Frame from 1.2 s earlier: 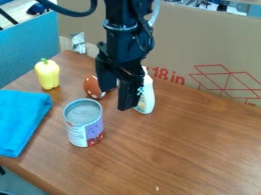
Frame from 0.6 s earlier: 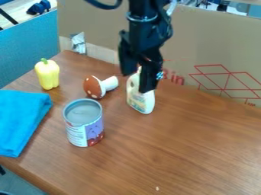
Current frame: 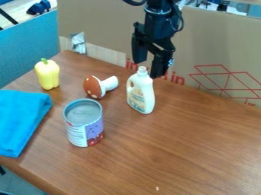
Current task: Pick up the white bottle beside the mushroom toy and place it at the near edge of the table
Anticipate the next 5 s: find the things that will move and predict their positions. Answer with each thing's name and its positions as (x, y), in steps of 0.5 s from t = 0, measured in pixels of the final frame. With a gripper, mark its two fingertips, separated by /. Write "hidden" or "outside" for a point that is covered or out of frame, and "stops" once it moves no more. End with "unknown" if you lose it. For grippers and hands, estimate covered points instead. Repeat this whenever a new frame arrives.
white detergent bottle: (141, 91) (141, 91) (140, 91) (139, 92) (162, 104) (183, 140) (189, 178) (185, 186) (183, 184) stops
black robot gripper: (139, 61)/(157, 77) (138, 59)/(154, 73) (140, 66)/(150, 73) (140, 68)/(148, 73) (164, 76)/(173, 82) (187, 109)/(196, 118) (195, 148)/(205, 160) (192, 152)/(204, 172) (191, 145)/(207, 172) (153, 115)/(173, 135) (116, 85)/(140, 99)

